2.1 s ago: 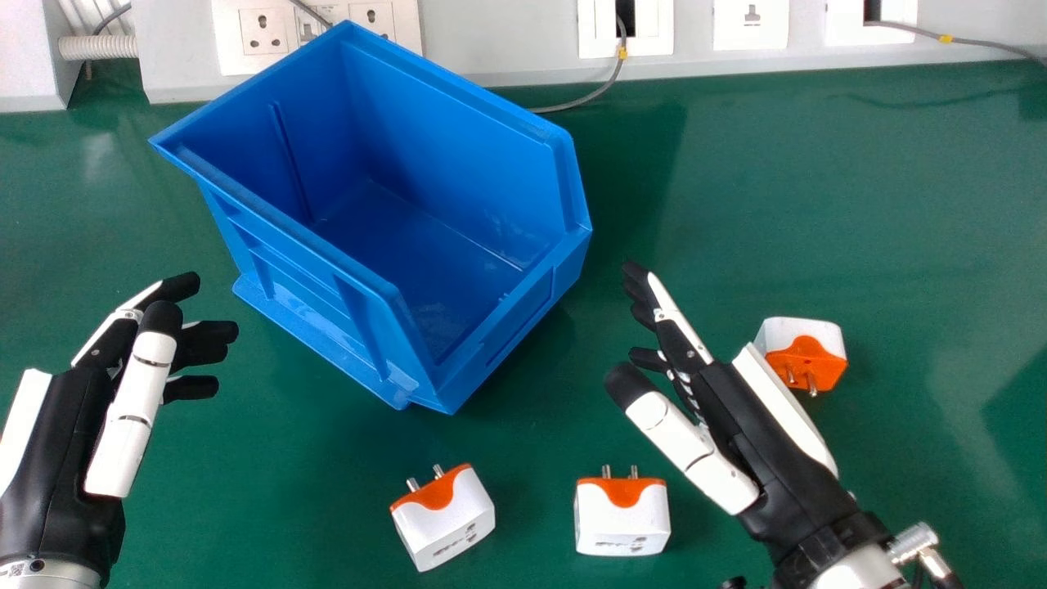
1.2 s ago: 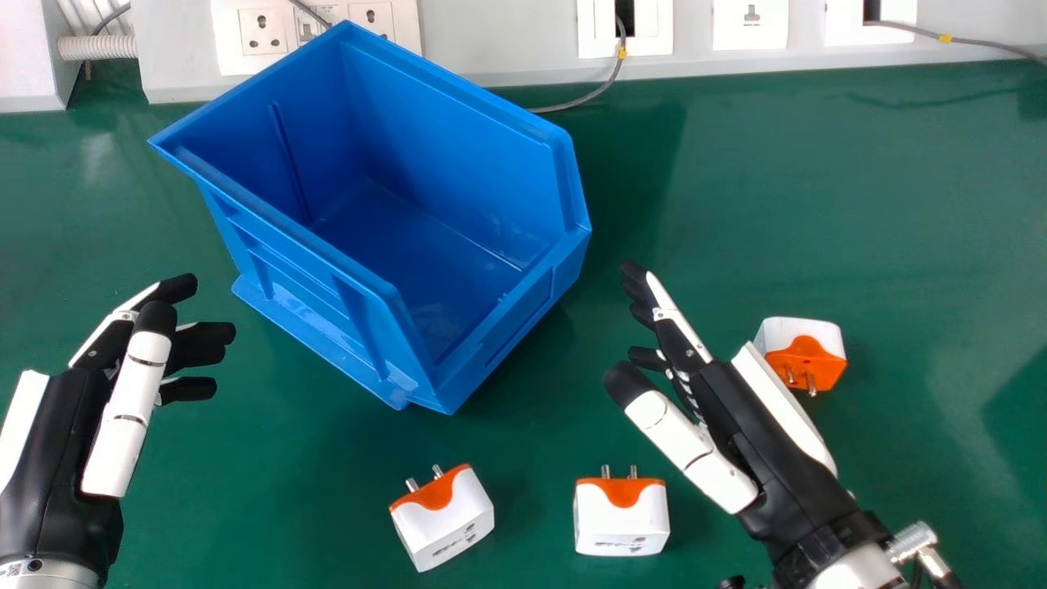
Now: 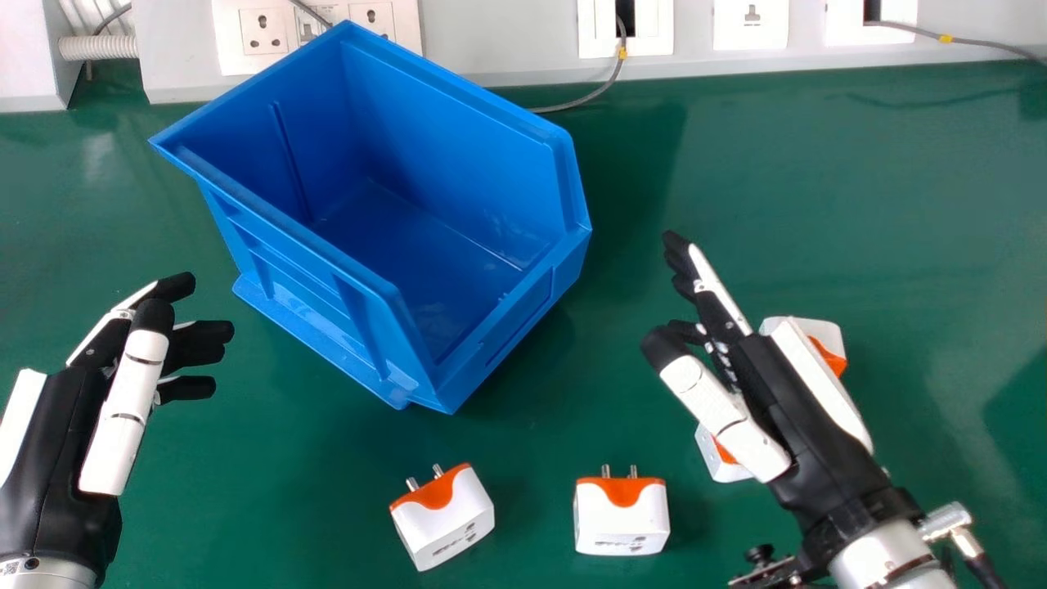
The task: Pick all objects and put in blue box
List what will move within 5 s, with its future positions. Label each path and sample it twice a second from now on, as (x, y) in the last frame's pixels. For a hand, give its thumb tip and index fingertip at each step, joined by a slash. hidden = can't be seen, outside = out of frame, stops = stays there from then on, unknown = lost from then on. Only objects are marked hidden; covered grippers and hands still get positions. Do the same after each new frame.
right robot hand: (653, 342)/(669, 237) (696, 315)/(723, 214) (739, 288)/(778, 191) (770, 271)/(812, 178) (792, 261)/(836, 176) (791, 272)/(832, 199) (775, 284)/(824, 203) (777, 315)/(831, 196) (793, 339)/(825, 191) (806, 360)/(819, 208) (813, 386)/(809, 235)

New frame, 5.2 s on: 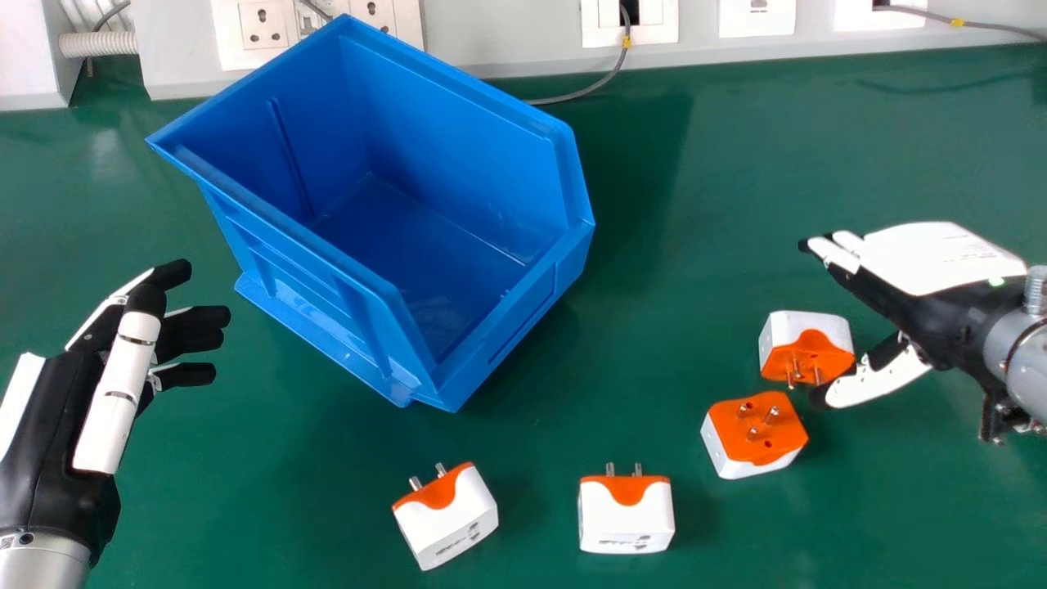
left robot hand: (149, 293)/(185, 268) (147, 291)/(182, 268) (146, 288)/(182, 265) (137, 286)/(175, 262) (129, 285)/(167, 259) stops
right robot hand: (816, 396)/(805, 245) (817, 403)/(802, 259) (813, 406)/(793, 270) (821, 422)/(793, 290) (823, 422)/(798, 293) (821, 420)/(795, 290) (818, 419)/(793, 287) (816, 419)/(790, 286) (815, 417)/(787, 290) (815, 409)/(785, 291) (815, 406)/(784, 291)

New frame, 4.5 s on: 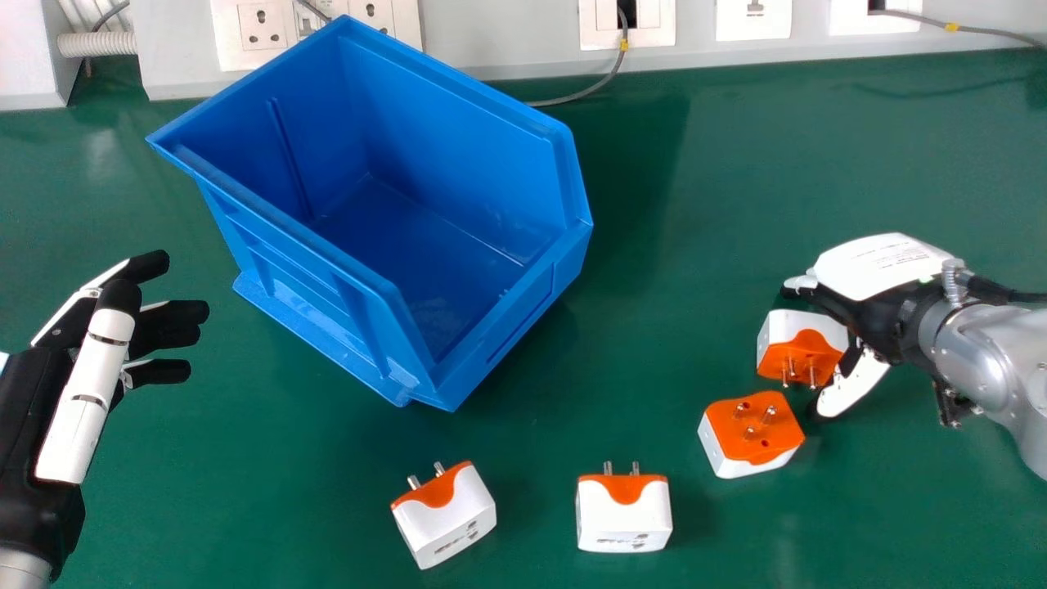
left robot hand: (123, 290)/(162, 260) (122, 284)/(162, 256) (121, 278)/(162, 251) (124, 274)/(162, 250) (124, 272)/(163, 249) (126, 270)/(165, 249) (128, 268)/(168, 249) (133, 268)/(171, 250) (139, 267)/(174, 250) stops
right robot hand: (815, 409)/(785, 291) (815, 406)/(784, 291) (815, 403)/(782, 291) (813, 402)/(781, 291) (810, 404)/(778, 293) (806, 406)/(775, 294) (800, 409)/(773, 296) (802, 406)/(769, 299) (797, 402)/(757, 308) (790, 400)/(752, 318) (789, 399)/(755, 322)

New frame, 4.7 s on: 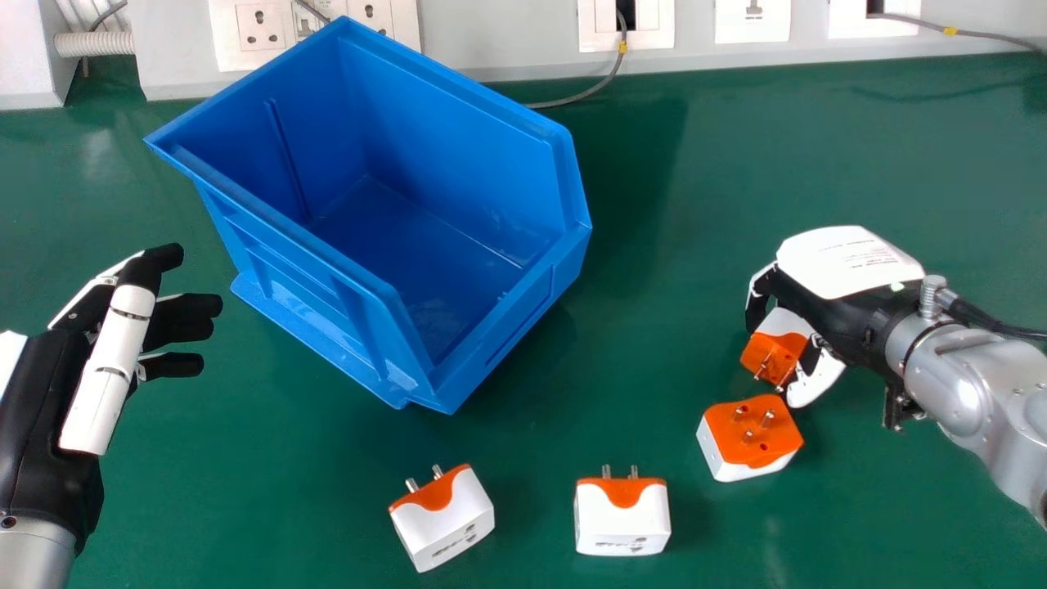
white and orange plug adapter: (782, 345) (783, 344) (785, 343) (792, 331) (803, 317) (800, 303) (782, 273) (744, 248) (693, 230) (638, 230) (586, 240)
left robot hand: (142, 267)/(177, 254) (143, 267)/(177, 254) (144, 268)/(178, 254) (145, 266)/(178, 252) (147, 264)/(179, 250) (148, 263)/(180, 250) (149, 264)/(180, 250) (151, 264)/(181, 251) (155, 260)/(183, 247) (164, 258)/(191, 245) (181, 256)/(206, 244)
right robot hand: (788, 399)/(753, 322) (790, 399)/(756, 322) (791, 399)/(759, 321) (795, 389)/(768, 311) (802, 378)/(777, 297) (798, 364)/(772, 283) (778, 335)/(754, 253) (741, 314)/(712, 228) (691, 300)/(654, 208) (639, 303)/(590, 208) (591, 313)/(536, 215)

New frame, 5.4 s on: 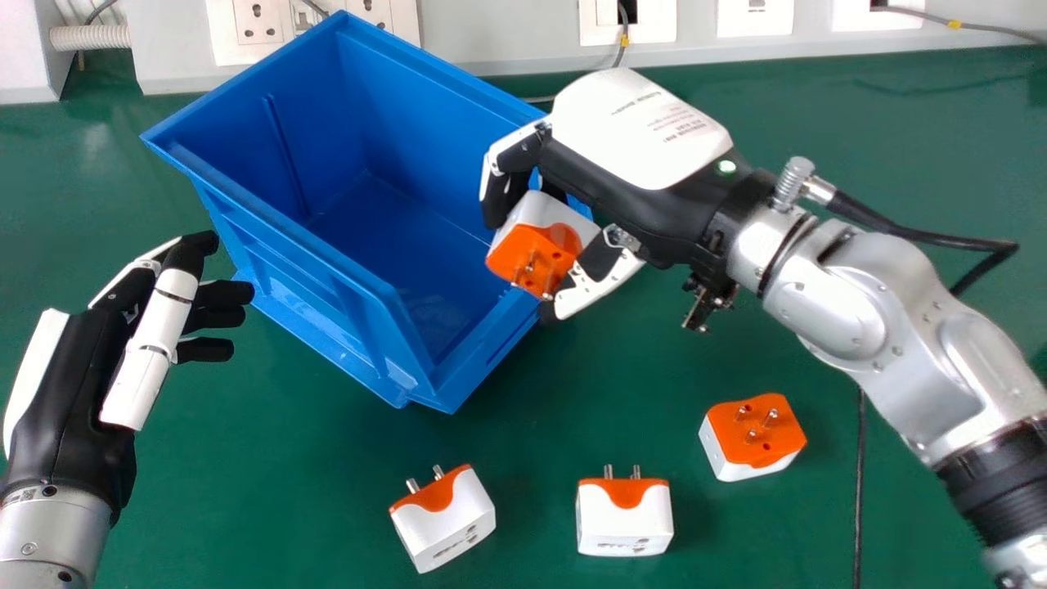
white and orange plug adapter: (542, 244) (508, 231) (471, 217) (425, 213) (406, 209) (393, 206) (394, 213) (412, 222) (470, 260) (465, 254) (465, 254)
left robot hand: (186, 254)/(213, 240) (189, 254)/(214, 240) (200, 254)/(221, 239) (213, 254)/(229, 239) (218, 265)/(234, 248) (210, 277)/(229, 259) (193, 293)/(218, 272) (182, 299)/(208, 275) (181, 300)/(212, 276) (183, 296)/(214, 272) (195, 283)/(224, 259)
right robot hand: (548, 313)/(492, 219) (515, 301)/(465, 211) (481, 283)/(432, 197) (438, 280)/(389, 191) (422, 273)/(372, 187) (410, 269)/(360, 184) (407, 277)/(362, 190) (425, 271)/(375, 184) (425, 262)/(357, 148) (430, 257)/(348, 110) (453, 223)/(365, 69)

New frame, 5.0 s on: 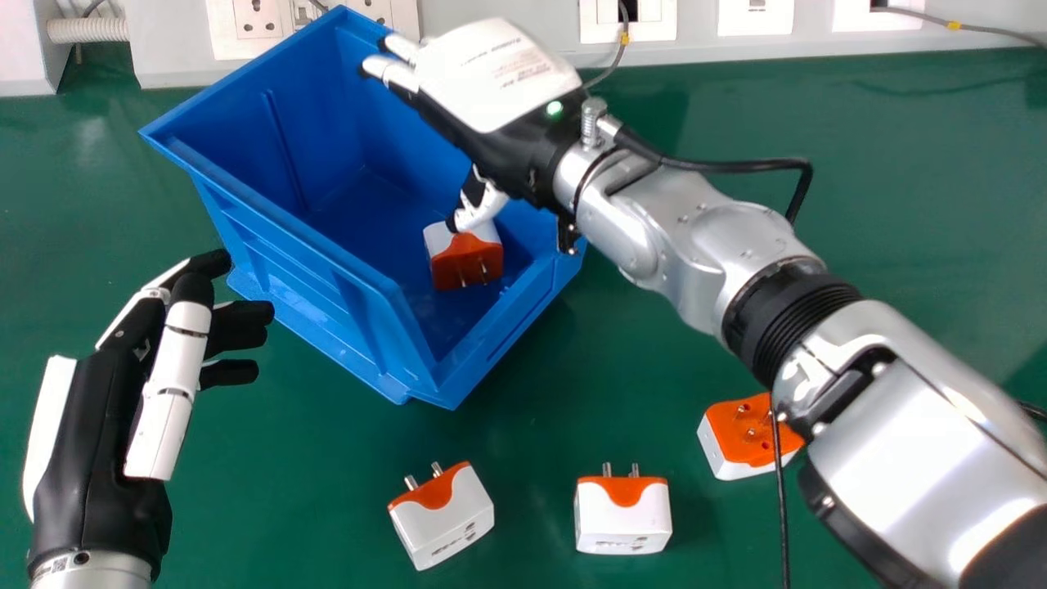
left robot hand: (195, 283)/(224, 259) (206, 270)/(234, 252) (184, 292)/(211, 269) (160, 322)/(192, 292) (140, 346)/(178, 311) (130, 347)/(166, 311) (119, 349)/(154, 311) (122, 342)/(156, 304) (124, 335)/(159, 298) stops
right robot hand: (453, 223)/(365, 69) (499, 178)/(471, 3) (630, 256)/(614, 57) (707, 339)/(710, 127) (712, 410)/(726, 203) (730, 452)/(729, 254) (748, 494)/(733, 304) (730, 498)/(739, 310) (713, 502)/(746, 316) (720, 512)/(733, 332) (733, 520)/(721, 340)

